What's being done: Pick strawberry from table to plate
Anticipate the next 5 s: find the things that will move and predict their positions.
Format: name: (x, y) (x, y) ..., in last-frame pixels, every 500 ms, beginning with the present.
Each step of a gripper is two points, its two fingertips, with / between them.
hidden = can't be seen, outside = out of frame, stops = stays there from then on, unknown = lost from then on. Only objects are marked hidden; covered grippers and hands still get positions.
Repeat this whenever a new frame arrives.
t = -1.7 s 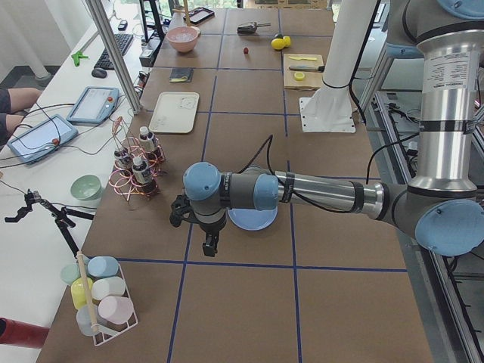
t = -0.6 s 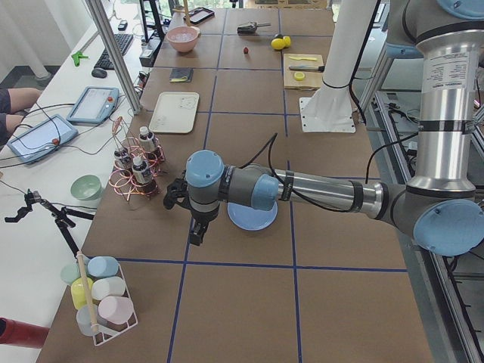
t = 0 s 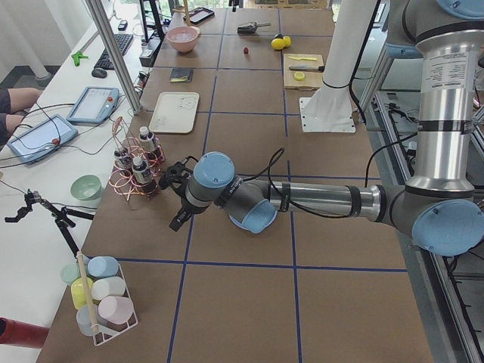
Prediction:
blue plate: (253, 209) (253, 209) (253, 209) (253, 209) (252, 207) (249, 196) (247, 179) (243, 152) (238, 124) (237, 107) (241, 109)
robot's left gripper: (177, 225)/(195, 205) (201, 227)/(216, 208) (222, 241)/(229, 221) (233, 234)/(237, 222) (238, 230)/(242, 219) (242, 223)/(242, 223) (239, 201)/(239, 200) (220, 159)/(220, 158) (224, 125)/(224, 125) (235, 121)/(235, 121) (239, 124)/(239, 123)

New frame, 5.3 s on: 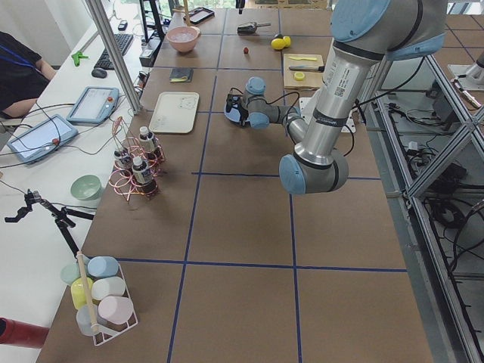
robot's left gripper: (240, 124)/(240, 123) (240, 125)/(241, 121) (227, 130)/(232, 116) (192, 155)/(204, 142) (174, 225)/(191, 206) (198, 261)/(208, 234) (201, 260)/(210, 233) (200, 255)/(209, 228) stops
robot's right gripper: (242, 19)/(239, 14) (241, 19)/(239, 14) (240, 17)/(237, 12) (239, 16)/(235, 11) (240, 17)/(236, 12) (240, 22)/(236, 17) (244, 41)/(242, 34) (248, 54)/(246, 47) (246, 57)/(245, 51) stops

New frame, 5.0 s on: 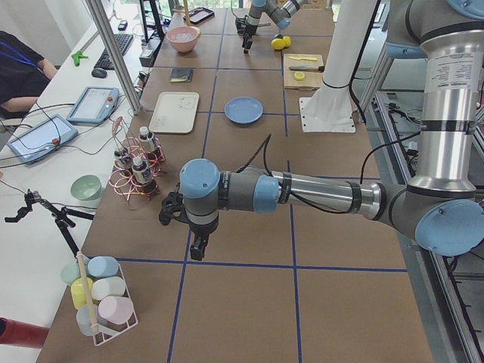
red strawberry: (246, 51) (245, 50) (243, 57) (240, 70) (238, 97) (239, 102) (241, 106) (242, 110) stops
robot's right gripper: (245, 57)/(244, 52) (245, 57)/(244, 54) (242, 56)/(242, 54) (238, 73)/(238, 71) (235, 102)/(236, 98) (236, 116)/(237, 112) (237, 116)/(238, 112) (240, 114)/(240, 110) (242, 116)/(243, 112) (242, 116)/(243, 112) (234, 109)/(236, 99)

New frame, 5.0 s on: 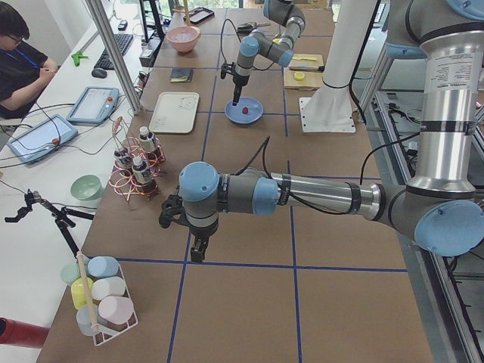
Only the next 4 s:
robot's left gripper: (201, 257)/(210, 230) (205, 265)/(213, 238) (207, 265)/(215, 238) (206, 264)/(214, 236) stops
robot's right gripper: (233, 107)/(235, 97) (216, 66)/(216, 57) (218, 24)/(215, 16) (239, 8)/outside (247, 8)/(246, 1) stops

